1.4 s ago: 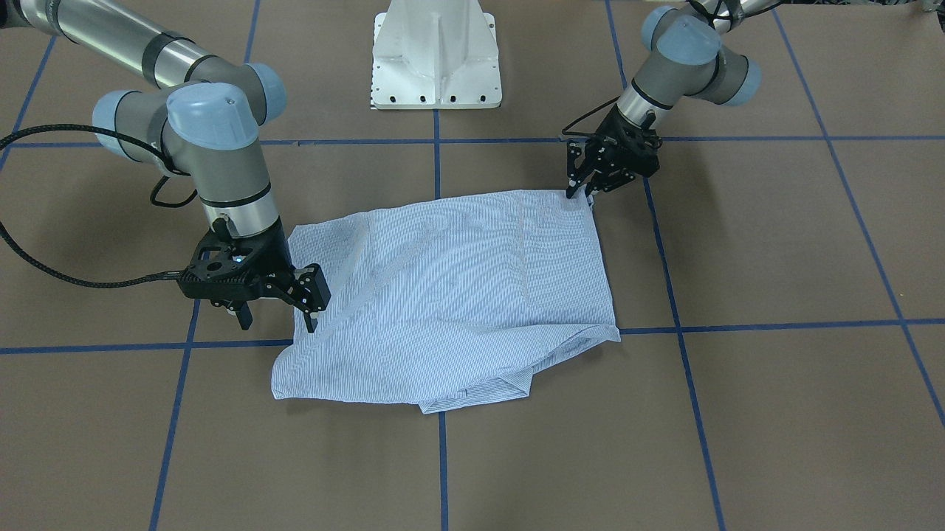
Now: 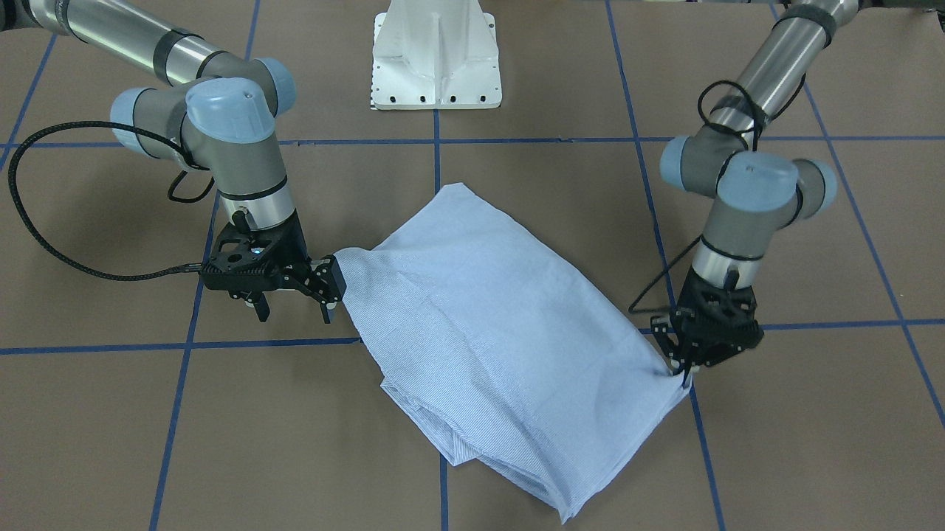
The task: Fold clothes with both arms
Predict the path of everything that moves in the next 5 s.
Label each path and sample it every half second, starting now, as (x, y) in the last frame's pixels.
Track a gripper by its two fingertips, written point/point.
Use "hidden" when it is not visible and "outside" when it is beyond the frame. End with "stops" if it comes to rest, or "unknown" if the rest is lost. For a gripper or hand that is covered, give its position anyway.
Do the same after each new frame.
light blue striped garment: (509, 351) (513, 361) (517, 371) stops
robot's left gripper: (679, 388)/(678, 388) (668, 471)/(666, 470) (714, 457)/(666, 442) (733, 429)/(668, 407) (731, 426)/(667, 404) (730, 425)/(666, 402) (731, 423)/(667, 401) (731, 423)/(668, 401) (723, 411)/(659, 389) (647, 308)/(594, 288) (585, 231)/(540, 218)
robot's right gripper: (329, 320)/(271, 318) (342, 312)/(284, 311) (382, 289)/(328, 285) (395, 269)/(350, 253) (409, 248)/(368, 231) (425, 253)/(385, 237) (425, 257)/(392, 244) (410, 254)/(407, 253) stops

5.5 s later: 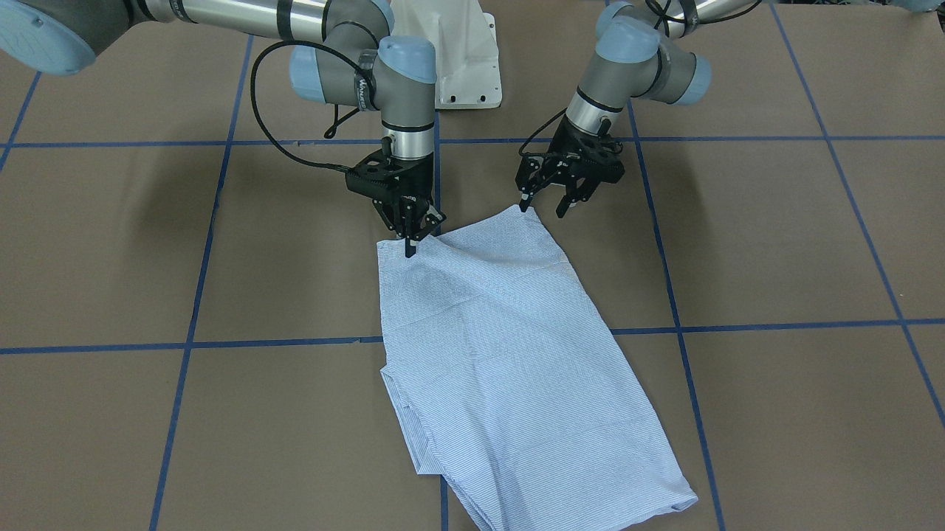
light blue striped garment: (518, 376) (514, 371) (510, 365) (507, 360) (469, 282) (456, 227) (459, 231) (467, 255) (475, 278) (484, 294) (487, 304)
robot's left gripper: (559, 216)/(523, 209) (541, 212)/(512, 206) (529, 212)/(517, 210) (509, 190)/(509, 190) (476, 118)/(476, 117) (479, 53)/(478, 53) (505, 116)/(505, 116) (541, 191)/(540, 191) (555, 285)/(555, 285) (585, 354)/(584, 354) (600, 361)/(570, 354)
robot's right gripper: (410, 255)/(409, 255) (410, 255)/(409, 255) (409, 255)/(408, 255) (393, 236)/(392, 236) (378, 141)/(377, 141) (367, 68)/(366, 68) (385, 141)/(384, 141) (384, 214)/(384, 214) (425, 293)/(424, 293) (426, 339)/(425, 339) (448, 343)/(413, 335)

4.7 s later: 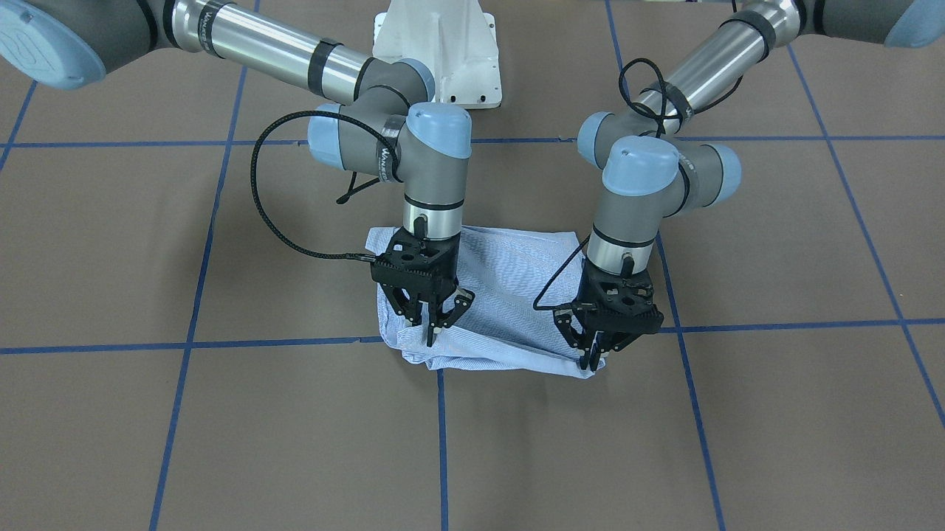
robot's left gripper: (589, 365)/(585, 364) (615, 335)/(568, 319) (688, 227)/(630, 203) (883, 196)/(810, 171) outside outside outside outside outside outside outside
robot's right gripper: (429, 343)/(421, 341) (445, 330)/(391, 320) (303, 255)/(234, 253) (37, 223)/outside outside outside outside stops

